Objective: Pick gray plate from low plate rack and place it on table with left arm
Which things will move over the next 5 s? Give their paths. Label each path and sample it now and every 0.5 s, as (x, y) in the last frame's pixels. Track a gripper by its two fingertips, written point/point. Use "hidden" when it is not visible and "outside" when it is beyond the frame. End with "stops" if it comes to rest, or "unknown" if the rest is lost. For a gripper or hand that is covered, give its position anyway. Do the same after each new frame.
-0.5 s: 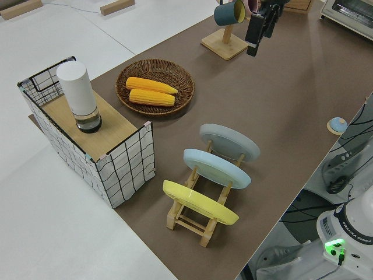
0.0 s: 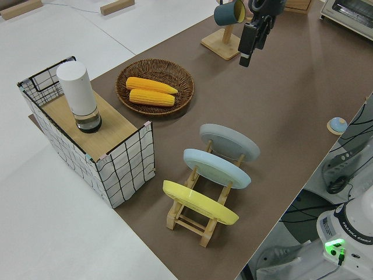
gray plate: (230, 143) (230, 143) (230, 143) (230, 143) (230, 143) (229, 142) (229, 141) (236, 126) (242, 111) (247, 97) (248, 87)
black robot gripper: (244, 65)/(259, 48) (236, 91)/(250, 75) (228, 116)/(242, 102) (224, 131)/(235, 120) (223, 136)/(231, 128) (224, 136)/(229, 131) (224, 137)/(226, 134) (230, 124)/(233, 120) (237, 110)/(239, 107) (243, 98)/(244, 95) (244, 91)/(246, 87)

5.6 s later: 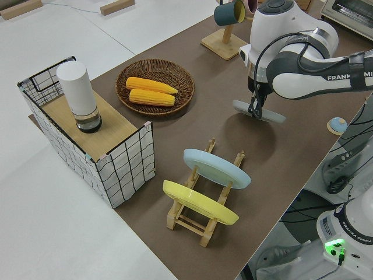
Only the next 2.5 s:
gray plate: (259, 111) (261, 117) (263, 122) stops
black robot gripper: (256, 118)/(258, 113) (258, 123)/(258, 119) (259, 127)/(257, 122) (249, 117)/(251, 111) (244, 101)/(250, 91) (253, 66)/(266, 49)

